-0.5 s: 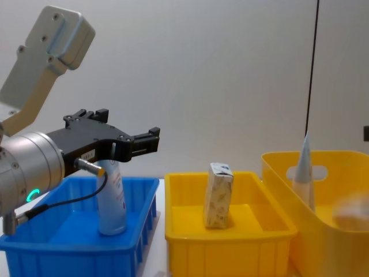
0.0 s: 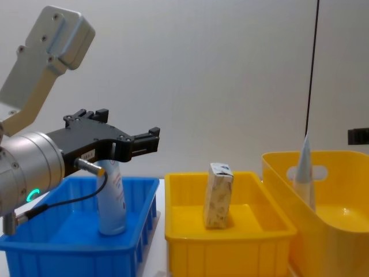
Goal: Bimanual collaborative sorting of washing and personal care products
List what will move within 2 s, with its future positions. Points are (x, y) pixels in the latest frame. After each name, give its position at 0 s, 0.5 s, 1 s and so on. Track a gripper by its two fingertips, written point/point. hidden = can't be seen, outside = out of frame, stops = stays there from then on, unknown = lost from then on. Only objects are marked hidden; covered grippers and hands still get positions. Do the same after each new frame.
right gripper: (348, 137)/(368, 142) (321, 116)/(336, 119) (294, 96)/(303, 97) (270, 85)/(275, 85) (257, 83)/(261, 83)

